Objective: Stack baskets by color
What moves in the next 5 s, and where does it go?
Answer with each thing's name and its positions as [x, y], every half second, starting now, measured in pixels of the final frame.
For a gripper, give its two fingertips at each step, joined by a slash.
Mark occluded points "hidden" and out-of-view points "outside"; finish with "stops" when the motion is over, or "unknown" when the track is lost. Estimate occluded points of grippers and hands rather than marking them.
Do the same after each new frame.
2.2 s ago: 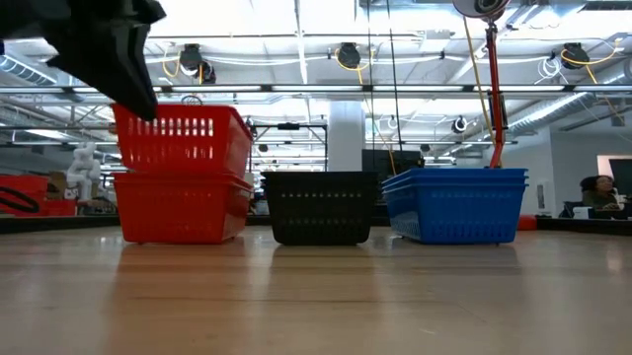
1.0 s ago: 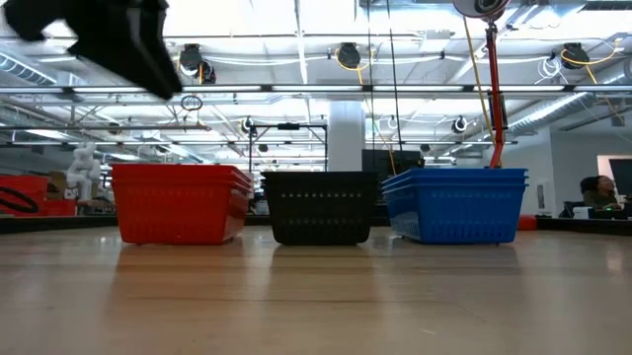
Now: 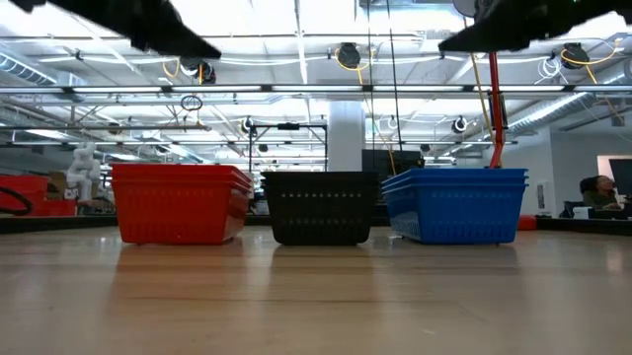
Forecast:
robot's left gripper: [221, 54]/[221, 54] [217, 82]/[217, 81] [216, 83]/[216, 83] [210, 76]/[210, 76] [198, 104]/[198, 104] [189, 111]/[189, 111] [182, 120]/[182, 120] [174, 95]/[174, 95] [153, 75]/[153, 75] [139, 74]/[138, 74] [136, 76]/[135, 75]
robot's right gripper: [440, 39]/[440, 39] [450, 77]/[450, 77] [466, 102]/[466, 102] [474, 110]/[474, 110] [478, 111]/[478, 111] [483, 109]/[483, 109] [493, 97]/[493, 97] [497, 92]/[497, 92] [497, 95]/[497, 95] [497, 95]/[497, 95] [495, 82]/[495, 82]

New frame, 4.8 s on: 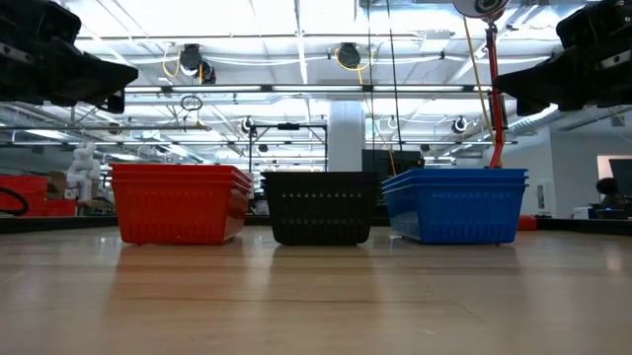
robot's left gripper: [134, 74]/[133, 74] [141, 79]/[141, 79] [146, 83]/[146, 83] stops
robot's right gripper: [497, 94]/[497, 94] [495, 65]/[495, 65] [495, 63]/[495, 63] [495, 63]/[495, 63] [495, 67]/[495, 67] [497, 87]/[497, 87] [495, 74]/[495, 74] stops

